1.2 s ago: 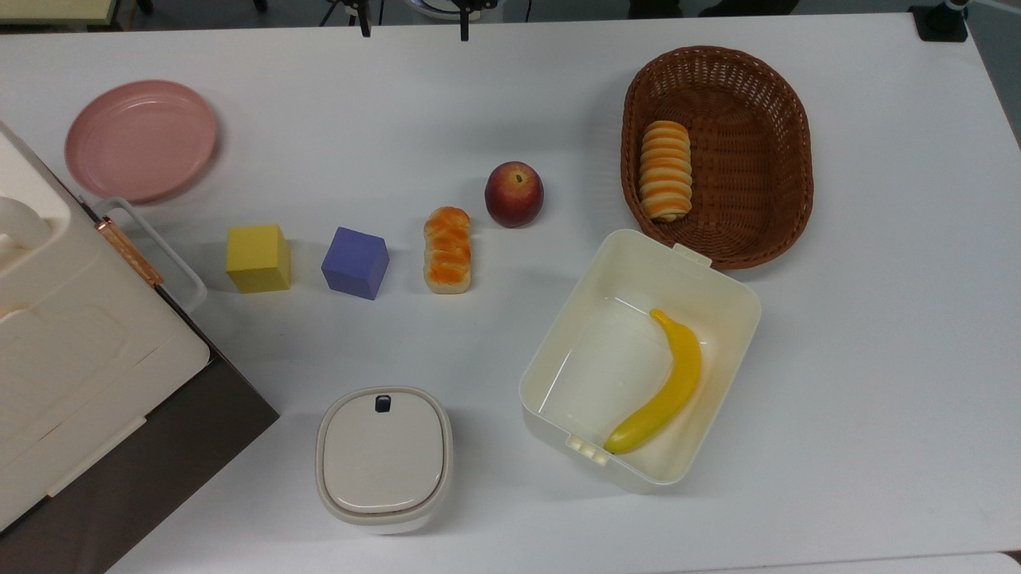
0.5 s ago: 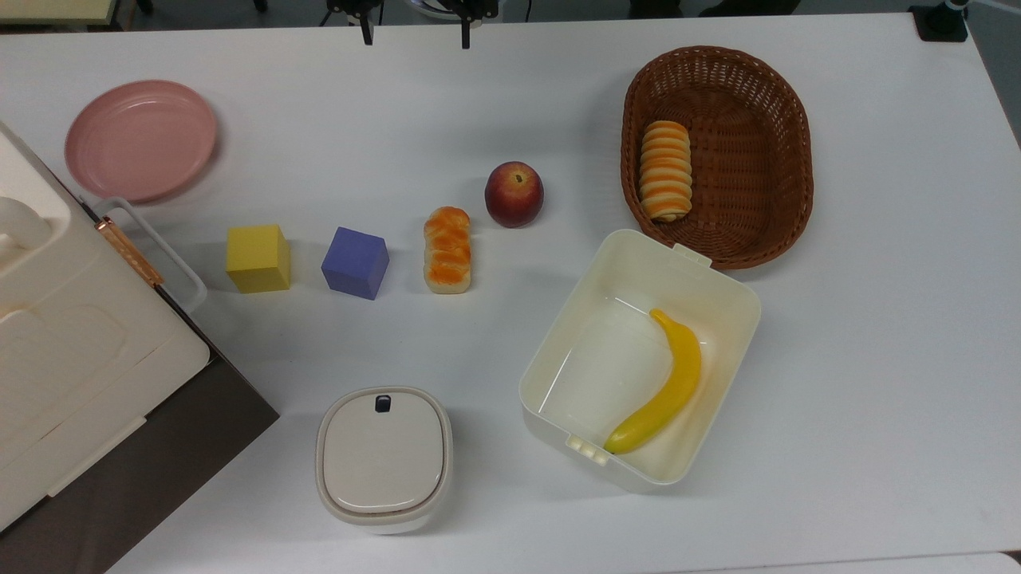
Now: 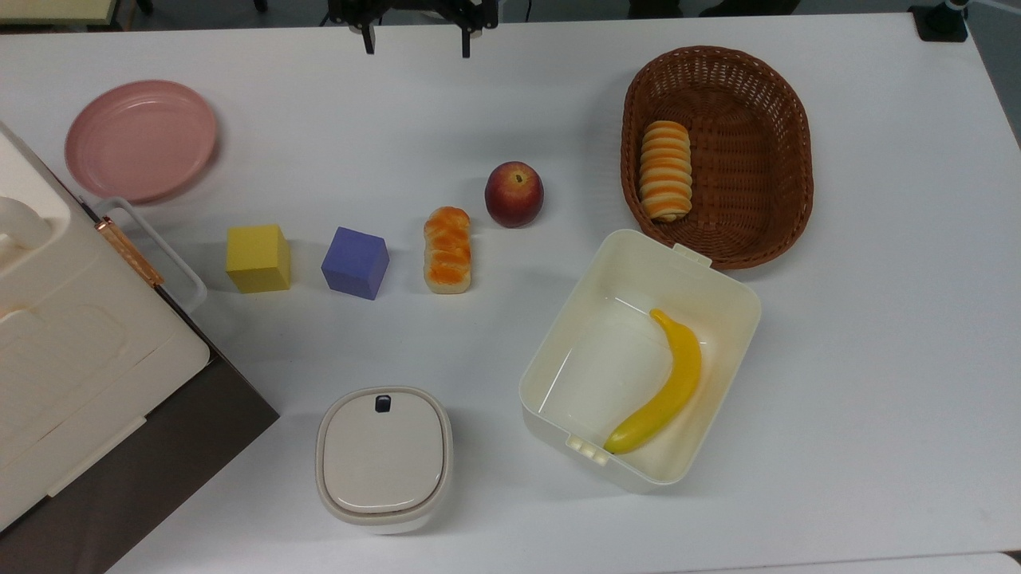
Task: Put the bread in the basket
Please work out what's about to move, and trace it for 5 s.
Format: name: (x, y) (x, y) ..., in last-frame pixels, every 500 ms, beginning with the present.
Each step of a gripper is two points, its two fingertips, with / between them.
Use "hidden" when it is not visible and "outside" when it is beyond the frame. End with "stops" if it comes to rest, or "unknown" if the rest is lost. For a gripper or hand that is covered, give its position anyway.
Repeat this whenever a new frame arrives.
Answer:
golden rectangular bread roll: (448, 250) (448, 250) (448, 250) (448, 250) (448, 250) (448, 250) (448, 249) (461, 223) (516, 167) (616, 115) (711, 87)
black two-finger gripper: (370, 53)/(466, 57) (375, 79)/(467, 82) (391, 137)/(476, 147) (413, 187)/(495, 198) (418, 222)/(495, 231) (416, 242)/(489, 249) (419, 248)/(478, 254) (436, 222)/(485, 227) (489, 163)/(541, 170) (590, 111)/(642, 113) (683, 85)/(737, 76)

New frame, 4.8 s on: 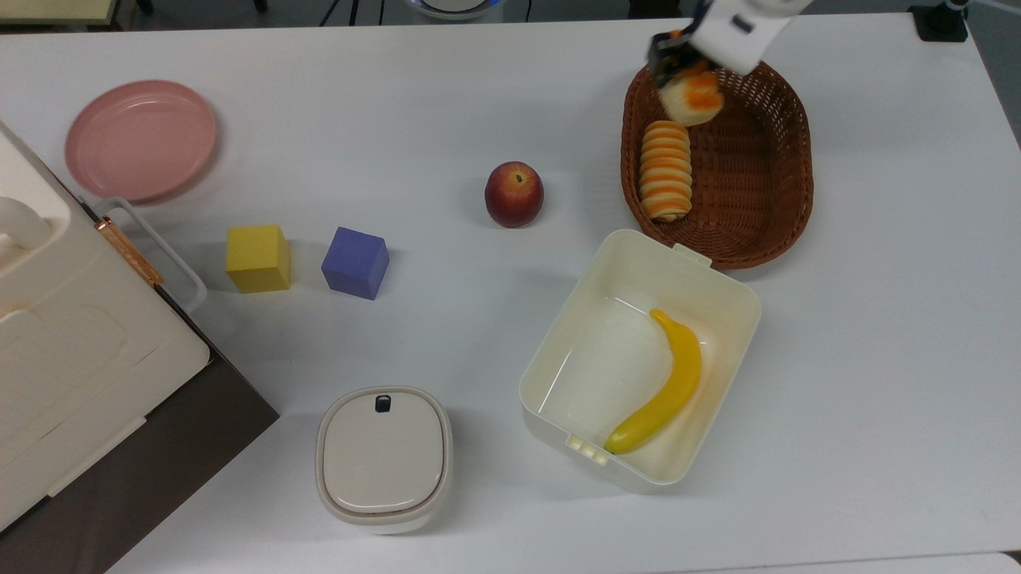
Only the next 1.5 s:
golden rectangular bread roll: (689, 84) (727, 99) (708, 124) (708, 124)
black two-finger gripper: (662, 86)/(715, 78) (698, 90)/(759, 79) (637, 111)/(716, 104) (515, 131)/(601, 134)

